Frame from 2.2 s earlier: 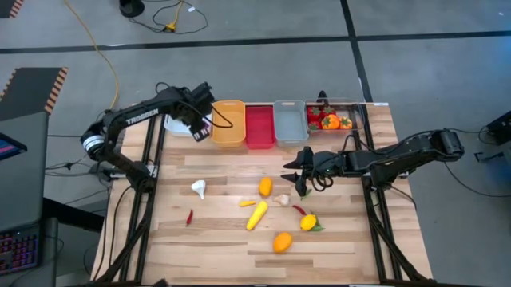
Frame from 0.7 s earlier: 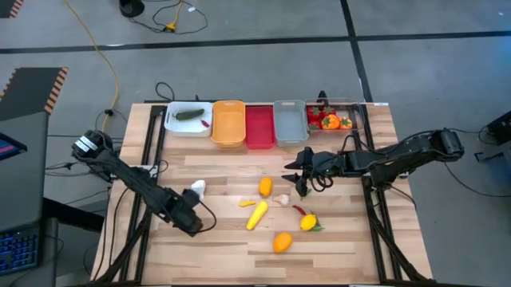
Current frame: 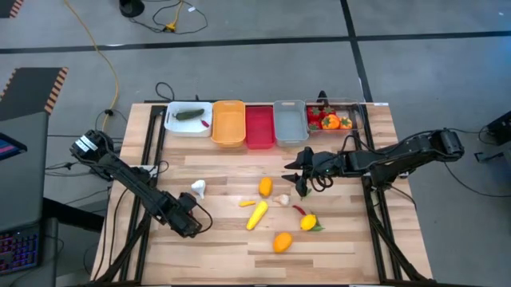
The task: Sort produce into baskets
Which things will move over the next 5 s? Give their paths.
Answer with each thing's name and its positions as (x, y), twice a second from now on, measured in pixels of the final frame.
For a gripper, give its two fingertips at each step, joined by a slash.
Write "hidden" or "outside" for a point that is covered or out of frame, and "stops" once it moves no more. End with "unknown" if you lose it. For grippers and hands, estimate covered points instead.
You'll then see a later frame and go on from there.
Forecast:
small red chili pepper: (189, 218) (190, 217) (193, 198) (195, 178) hidden hidden hidden hidden hidden hidden hidden
robot's left gripper: (187, 219)/(192, 224) (189, 221)/(190, 222) (194, 224)/(194, 225) (205, 197)/(205, 198) (189, 141)/(189, 142) (189, 122)/(191, 123) (193, 122)/(195, 124) stops
robot's right gripper: (282, 177)/(284, 168) (282, 177)/(284, 168) (282, 177)/(284, 168) (282, 177)/(284, 168) (282, 177)/(284, 168) (282, 177)/(284, 168) (283, 183)/(285, 174) (296, 195)/(297, 184) (309, 196)/(310, 186) stops

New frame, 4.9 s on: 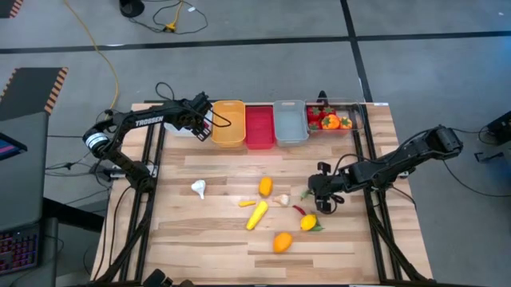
green pea pod: (306, 194) (305, 194) (304, 194) hidden hidden hidden (267, 163) (266, 162) (264, 161) (261, 159) (258, 156)
robot's left gripper: (192, 121)/(198, 126) (192, 121)/(198, 126) (192, 121)/(198, 127) (195, 122)/(200, 128) (222, 111)/(226, 118) (253, 145)/(252, 154) (260, 158)/(258, 168) (262, 157)/(260, 168) (261, 159)/(261, 161) (261, 160)/(261, 162) (246, 148)/(246, 149)
robot's right gripper: (309, 194)/(309, 187) (307, 195)/(307, 188) (307, 198)/(306, 191) (303, 197)/(303, 194) (296, 194)/(296, 191) (279, 171)/(280, 168) (266, 165)/(267, 162) (264, 164)/(265, 160) (264, 164)/(265, 160) (263, 168)/(264, 162) (269, 176)/(272, 165)

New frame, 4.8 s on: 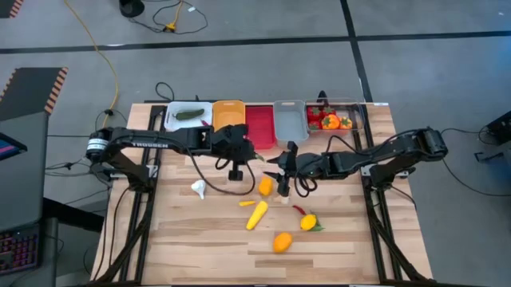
green pea pod: (258, 156) hidden hidden hidden hidden hidden (195, 128) stops
yellow lemon: (308, 222) (308, 222) (308, 222) (308, 222) (308, 222) (308, 222) (308, 222) (308, 222) (308, 222) (305, 222) (293, 212)
robot's left gripper: (256, 154)/(256, 156) (225, 128)/(225, 129) (200, 107)/(200, 109) (192, 111)/(195, 115) (193, 110)/(199, 117) stops
robot's right gripper: (264, 173)/(267, 162) (278, 178)/(282, 169) (280, 189)/(283, 179) (284, 205)/(286, 194) (292, 220)/(291, 208) (292, 219)/(291, 208) (292, 221)/(291, 206) (305, 228)/(303, 210) (311, 231)/(307, 213) (309, 228)/(307, 215) (297, 221)/(296, 209)

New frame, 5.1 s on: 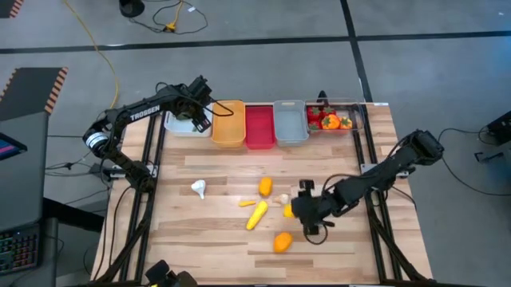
yellow lemon: (291, 210) (282, 146) (287, 128) (287, 127) (289, 131) hidden hidden hidden hidden hidden (294, 126)
white garlic bulb: (199, 188) (199, 188) (199, 188) (199, 188) (199, 188) (199, 188) (199, 188) (200, 188) (205, 188) (212, 187) hidden
robot's left gripper: (194, 111)/(200, 118) (201, 112)/(205, 120) (211, 113)/(215, 122) (208, 139)/(210, 149) (202, 163)/(203, 173) (193, 176)/(194, 186) (195, 182)/(195, 192) (199, 183)/(200, 192) (200, 185)/(200, 190) (221, 175)/(221, 181) (232, 139)/(233, 145)
robot's right gripper: (293, 215)/(293, 204) (282, 152)/(287, 142) (288, 134)/(294, 125) (288, 133)/(295, 124) (288, 133)/(297, 123) (288, 133)/(297, 123) (288, 133)/(297, 123) (288, 133)/(297, 123) (288, 133)/(297, 123) (276, 140)/(283, 128) (272, 169)/(277, 154)

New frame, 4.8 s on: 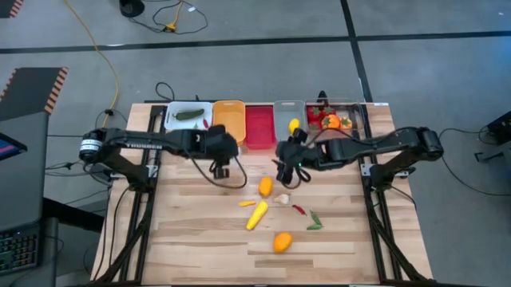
white garlic bulb: hidden (228, 126) (227, 121) hidden hidden (225, 136) stops
small beige garlic bulb: (282, 199) (282, 199) hidden hidden hidden hidden hidden hidden hidden hidden (236, 126)
robot's left gripper: (231, 150)/(231, 156) (227, 122)/(229, 128) (220, 111)/(224, 120) (221, 110)/(227, 121) (221, 110)/(226, 121) (220, 109)/(225, 121) (211, 109)/(215, 122) (204, 129)/(208, 142) (207, 144)/(209, 157) (214, 159)/(215, 172) (234, 178)/(232, 192)
robot's right gripper: (273, 159)/(278, 146) (273, 186)/(276, 171) (275, 200)/(278, 185) (279, 207)/(280, 193) (285, 203)/(286, 191) (284, 196)/(285, 191) (274, 180)/(273, 172) (242, 143)/(243, 136) (237, 129)/(240, 123) (236, 131)/(239, 120) (249, 137)/(252, 124)

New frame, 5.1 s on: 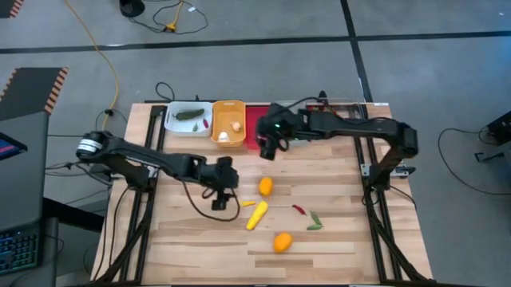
yellow baby corn: (247, 203) (247, 203) (247, 203) (245, 202) hidden (259, 126) (257, 129) (255, 133) stops
robot's left gripper: (238, 182)/(237, 195) (248, 196)/(246, 209) (247, 199)/(246, 207) (246, 201)/(246, 203) (247, 174)/(246, 176) (257, 130)/(258, 132) (255, 121)/(257, 128) (240, 115)/(242, 124) (211, 119)/(215, 129) (205, 140)/(208, 150) (212, 145)/(215, 154)
robot's right gripper: (253, 140)/(257, 126) (274, 169)/(276, 154) (275, 201)/(274, 186) (275, 213)/(274, 199) (277, 215)/(276, 200) (275, 217)/(274, 202) (270, 214)/(270, 199) (263, 215)/(260, 200) (259, 219)/(255, 205) (261, 214)/(258, 201) (259, 220)/(255, 207)

